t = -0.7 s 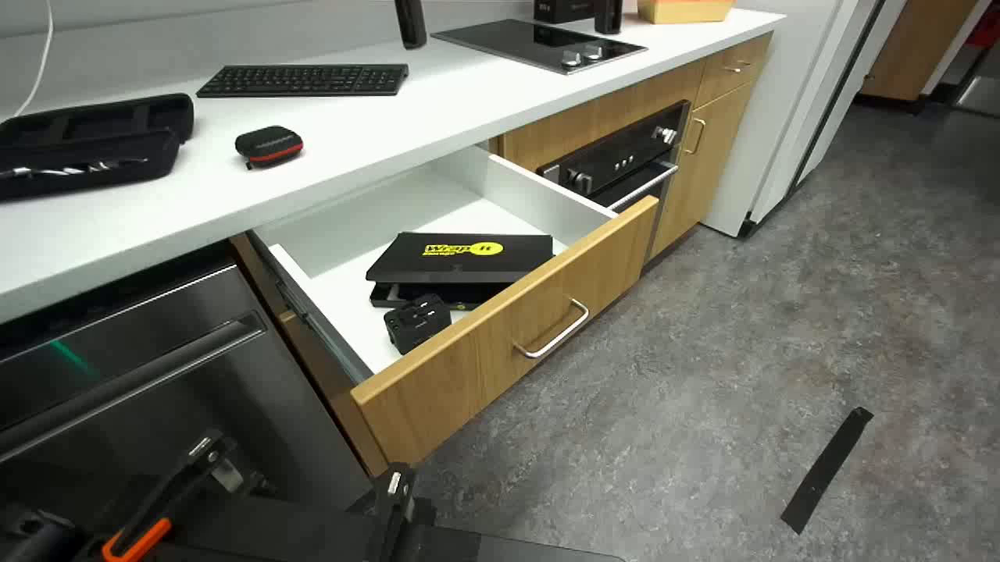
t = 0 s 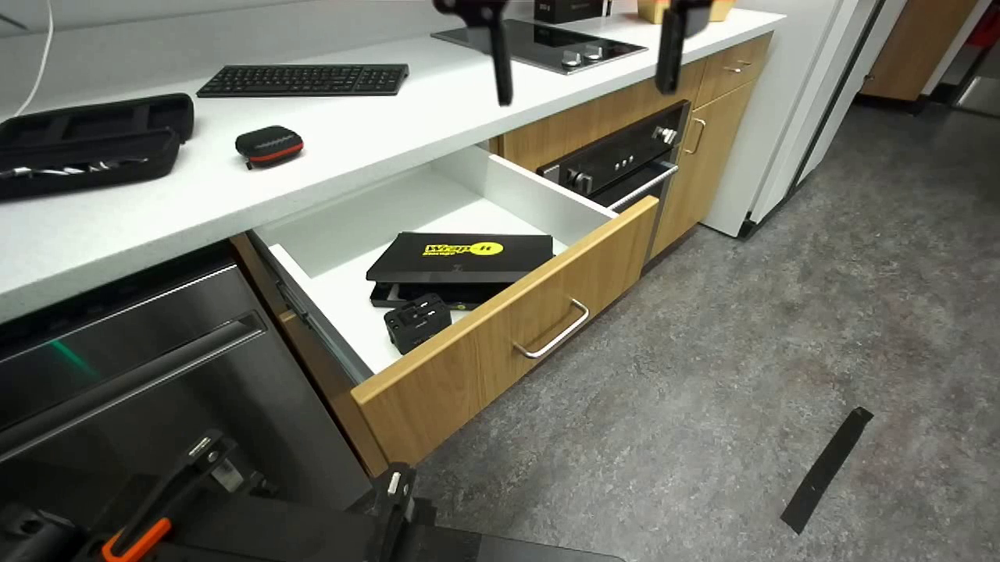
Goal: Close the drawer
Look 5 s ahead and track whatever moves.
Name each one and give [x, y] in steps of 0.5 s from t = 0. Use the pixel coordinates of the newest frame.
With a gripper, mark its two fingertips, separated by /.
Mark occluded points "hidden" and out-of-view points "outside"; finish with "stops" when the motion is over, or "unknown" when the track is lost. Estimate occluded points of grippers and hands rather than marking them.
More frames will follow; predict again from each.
wooden drawer with metal handle: [473, 293] [473, 293] [473, 293] [473, 293] [473, 293] [470, 291] [455, 280] [437, 266] [428, 259] [405, 241] [381, 223]
flat black box with yellow logo: [461, 265] [461, 265] [461, 265] [461, 265] [461, 265] [458, 264] [446, 257] [432, 246] [430, 244] hidden hidden
small black adapter: [417, 323] [417, 323] [417, 323] [417, 323] [417, 323] [414, 321] [401, 310] [383, 296] [381, 293] hidden hidden
robot gripper: [505, 103]/[666, 89] [574, 199]/[712, 195] [626, 270]/[746, 275] [639, 293]/[755, 305] [654, 338]/[751, 364] [618, 333]/[691, 362] [583, 311]/[646, 337] [559, 293]/[621, 318] [547, 287]/[608, 311] [505, 262]/[562, 282] [464, 236]/[517, 253]

